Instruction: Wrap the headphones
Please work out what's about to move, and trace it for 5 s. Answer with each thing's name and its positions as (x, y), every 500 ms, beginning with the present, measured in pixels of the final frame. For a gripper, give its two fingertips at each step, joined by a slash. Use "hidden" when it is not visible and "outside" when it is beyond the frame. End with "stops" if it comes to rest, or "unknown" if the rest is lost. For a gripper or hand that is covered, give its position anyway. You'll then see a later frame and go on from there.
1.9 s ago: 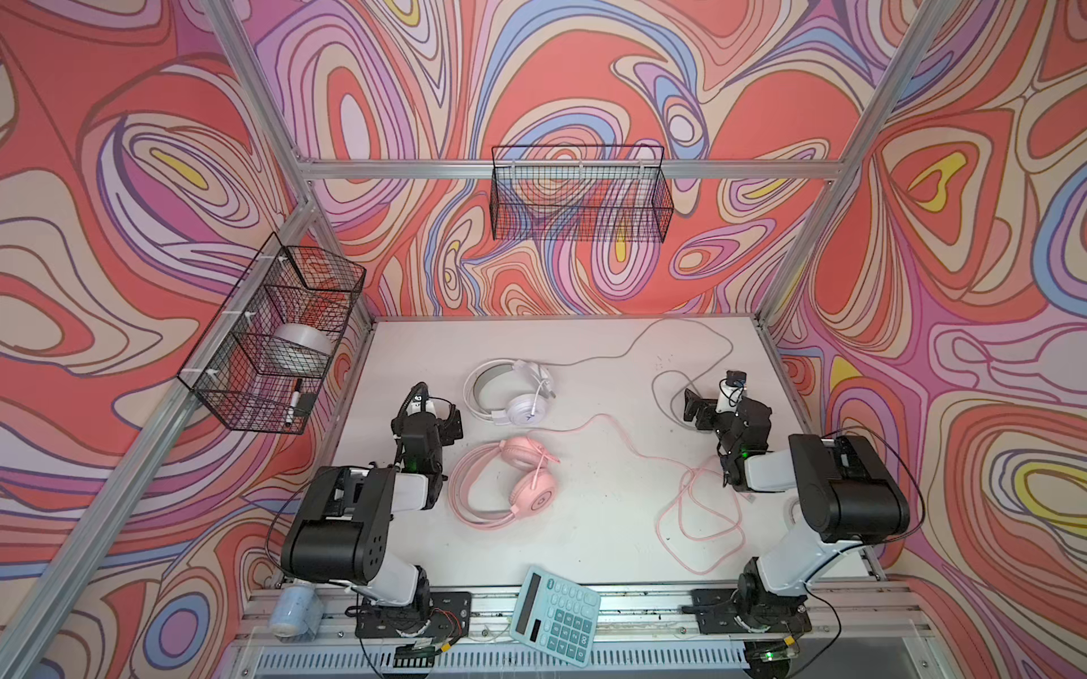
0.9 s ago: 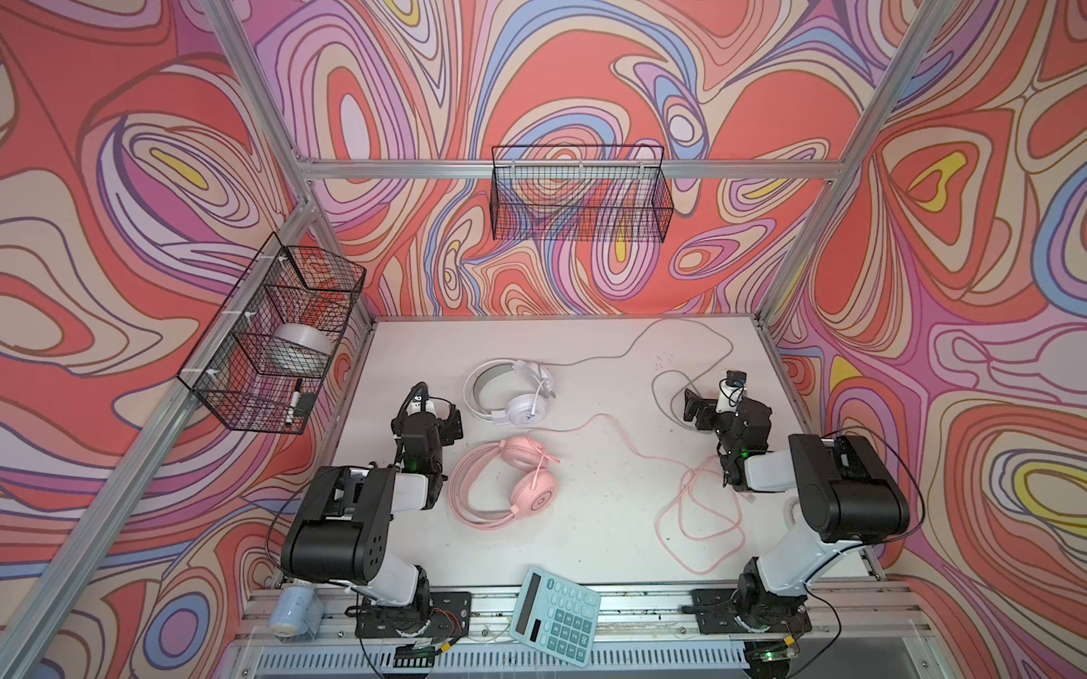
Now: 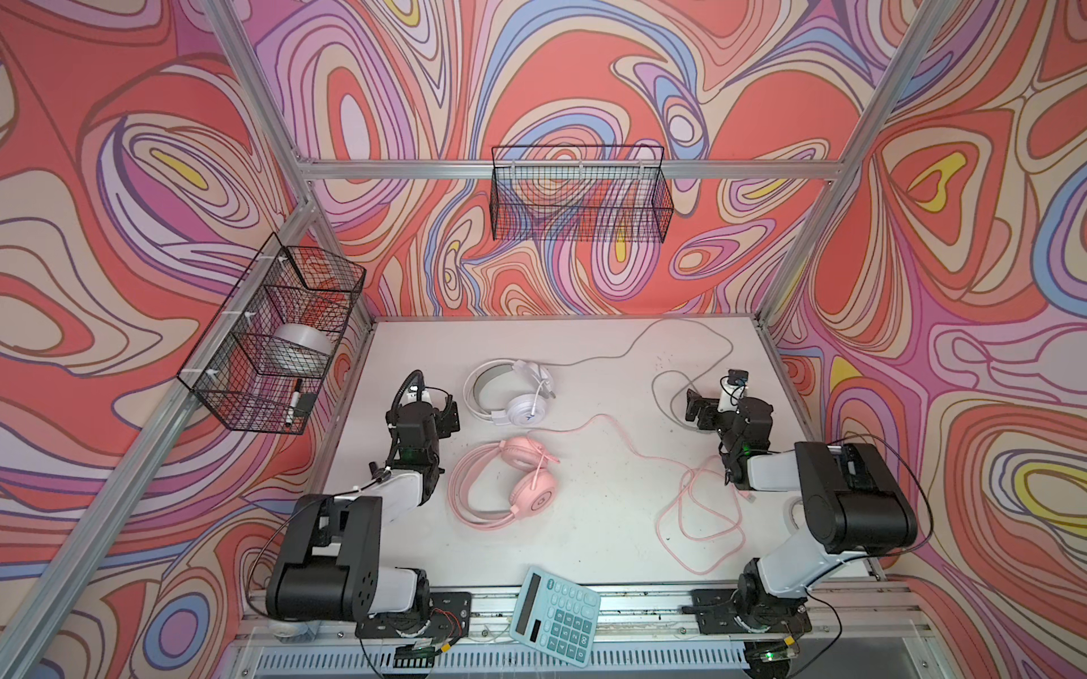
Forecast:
robot's left gripper: (403, 405)/(446, 399) (381, 356)/(431, 346) (394, 406)/(441, 389) (426, 452)/(469, 431) (442, 498)/(485, 477) (443, 515)/(483, 491) (453, 519)/(482, 501) (454, 517)/(473, 505) (455, 515)/(469, 506) (460, 510)/(462, 510) (460, 497)/(463, 496)
robot's right gripper: (689, 391)/(727, 393) (711, 344)/(753, 352) (689, 366)/(729, 372) (653, 378)/(691, 377) (638, 387)/(675, 385) (634, 390)/(671, 389) (633, 392)/(670, 391) (633, 397)/(670, 395) (634, 397)/(671, 396) (630, 400)/(667, 394) (625, 410)/(659, 404)

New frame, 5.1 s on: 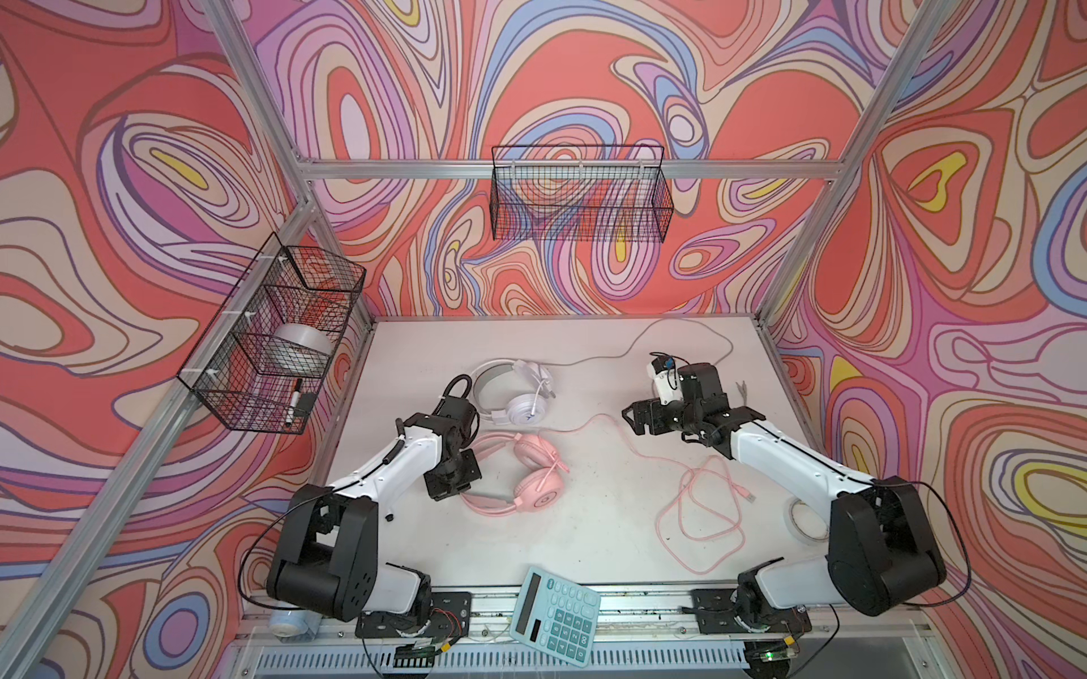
pink wired headphones: (516, 472) (523, 452) (521, 450) (519, 437) (518, 434) (517, 436) (516, 439) (515, 443) (515, 446) (515, 446) (518, 433)
robot's left gripper: (460, 491)/(463, 490) (465, 459)/(467, 459) (459, 456)/(462, 456) (463, 450)/(466, 449) (463, 451)/(466, 450) (462, 455)/(464, 454) (460, 459)/(463, 458) (458, 462)/(460, 461) (457, 463)/(459, 462) (456, 459)/(459, 458) (461, 444)/(463, 443)
robot's right gripper: (623, 414)/(656, 407) (617, 429)/(648, 421) (606, 419)/(631, 412) (584, 424)/(600, 419) (554, 444)/(564, 440) (543, 441)/(551, 439) (539, 437)/(542, 437) (537, 429)/(538, 430) (539, 420)/(544, 419) (604, 408)/(623, 402) (623, 433)/(642, 427)

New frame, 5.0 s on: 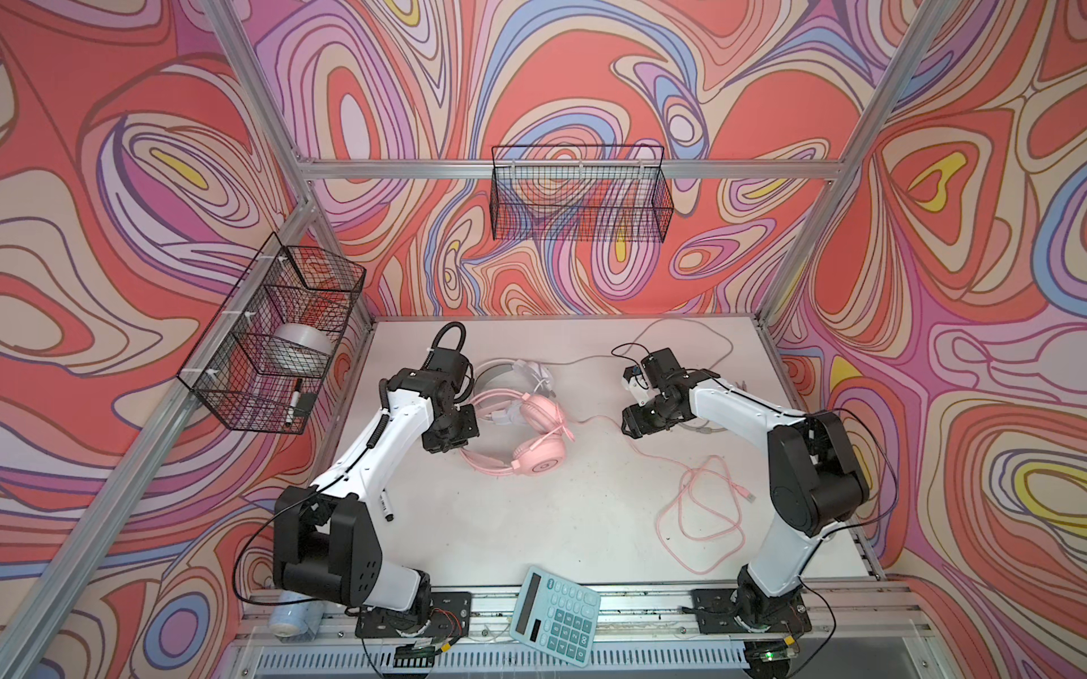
pink wired headphones: (518, 433) (518, 436) (515, 435) (513, 435) (515, 436) (517, 435) (525, 423) (520, 404) (518, 390) stops
robot's left gripper: (461, 444)/(463, 443) (462, 445)/(464, 444) (458, 439)/(460, 439) (456, 438)/(458, 437) (457, 438)/(459, 437) (461, 438)/(464, 437) (470, 429)/(472, 429) (468, 421)/(471, 420) (468, 409)/(470, 408) stops
robot's right gripper: (623, 432)/(643, 425) (619, 439)/(636, 433) (626, 441)/(628, 441) (632, 431)/(633, 431) (628, 386)/(630, 385) (585, 374)/(587, 373) (572, 391)/(573, 391) (568, 406)/(575, 404) (576, 422)/(591, 418) (604, 435)/(624, 431) (616, 473)/(636, 470)

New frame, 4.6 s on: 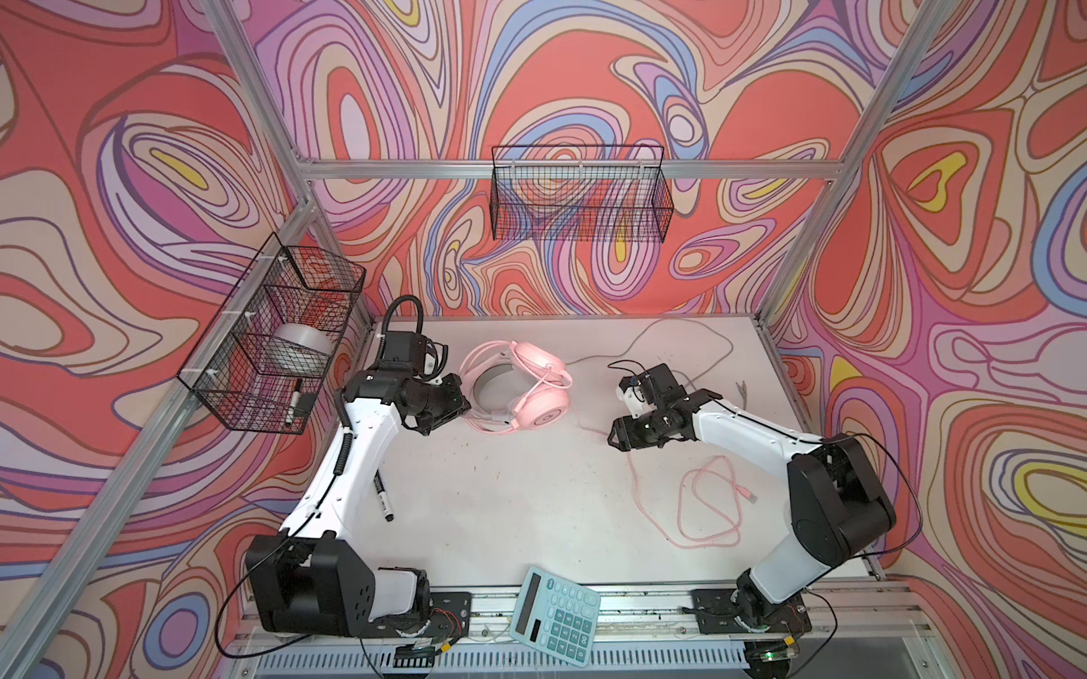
pink wired headphones: (518, 385) (517, 385) (516, 385) (515, 385) (514, 385) (512, 382) (508, 380) (504, 382) (503, 390) (506, 398) (509, 406)
robot's right gripper: (609, 442)/(630, 439) (618, 476)/(638, 474) (629, 491)/(643, 491) (632, 497)/(637, 496) (630, 496)/(638, 494) (621, 492)/(622, 491) (604, 483)/(605, 482) (576, 467)/(577, 466) (555, 439)/(556, 438) (546, 436)/(546, 435) (540, 426)/(539, 424)

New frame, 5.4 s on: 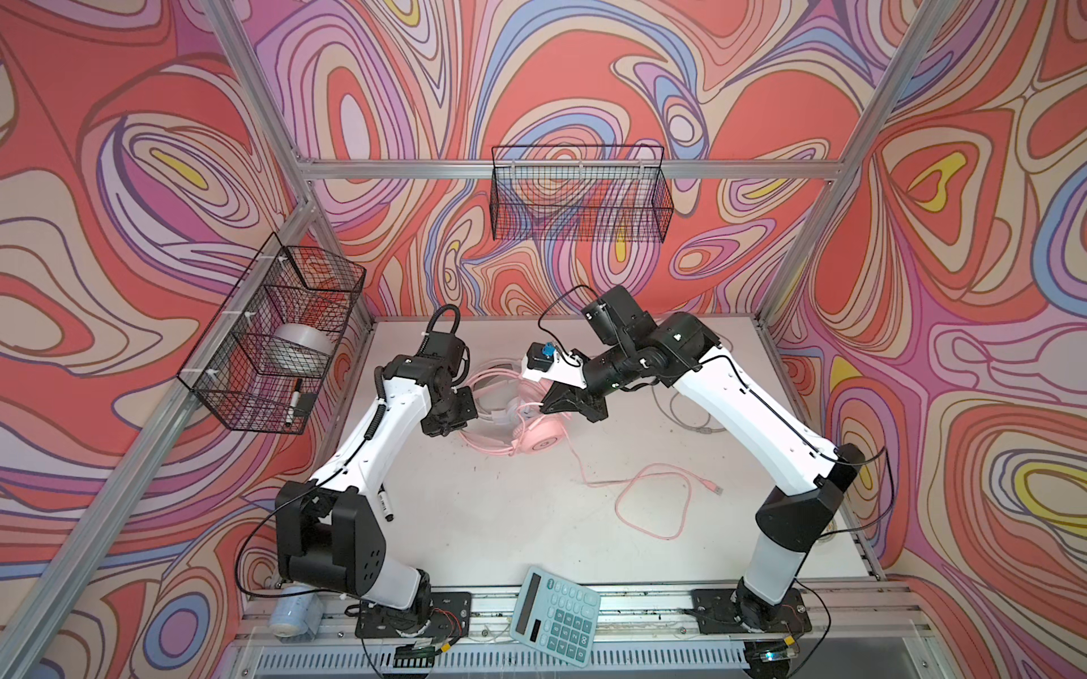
pink wired headphones: (515, 412) (532, 419) (535, 423) stops
robot's left gripper: (460, 425)/(462, 424) (474, 427)/(477, 426) (480, 427)/(483, 426) (482, 427)/(484, 426) (484, 427)/(486, 427) stops
robot's right gripper: (544, 410)/(543, 408) (558, 356)/(559, 354) (576, 339)/(577, 337) (587, 352)/(588, 351) (587, 367)/(588, 367) (582, 389)/(584, 388) (583, 401)/(592, 399) (603, 399)/(617, 394) (621, 438)/(636, 431) (617, 445)/(631, 443) (613, 455)/(625, 455)

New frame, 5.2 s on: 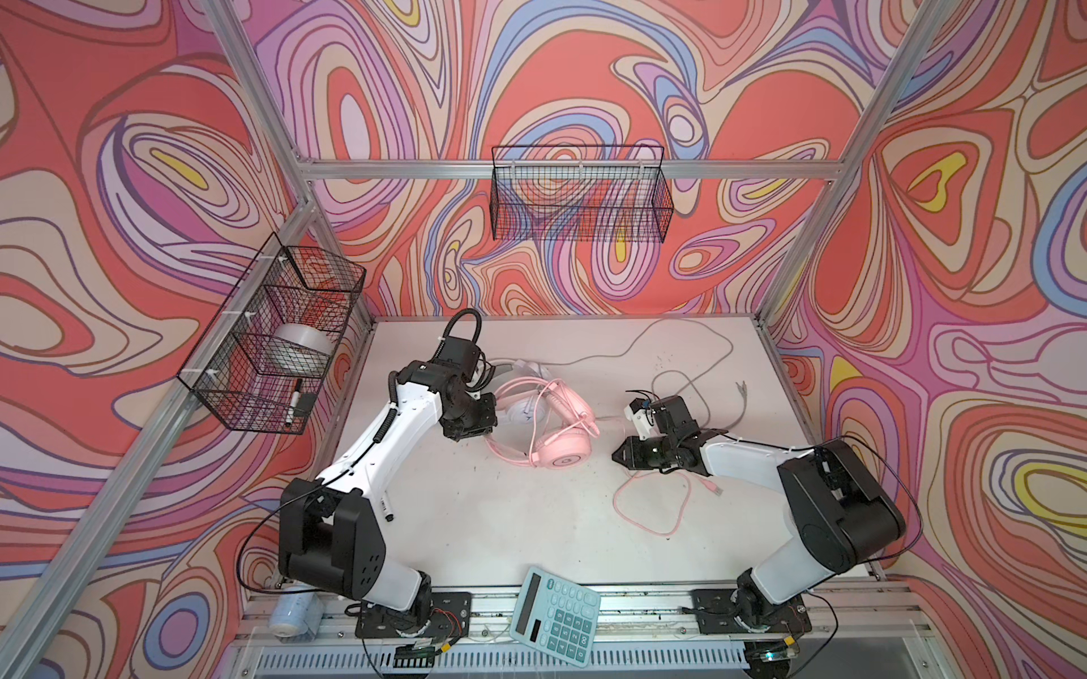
pink wired headphones: (543, 423) (542, 402) (536, 397) (533, 390) (531, 389) (529, 388) (525, 392) (519, 400) (516, 405) (515, 410) (515, 416)
robot's left gripper: (489, 430)/(491, 430) (486, 414)/(488, 413) (478, 412)/(480, 411) (476, 407)/(479, 406) (473, 409)/(476, 408) (473, 405)/(476, 404) (469, 408)/(471, 407) (465, 415)/(467, 415) (460, 418)/(462, 417) stops
robot's right gripper: (612, 457)/(618, 458) (608, 455)/(609, 455) (614, 461)/(615, 460) (609, 484)/(609, 482) (595, 473)/(595, 471) (570, 462)/(570, 460) (553, 437)/(553, 435) (552, 426)/(552, 424) (554, 427)/(554, 424) (553, 412)/(552, 409) (546, 380)/(545, 378)

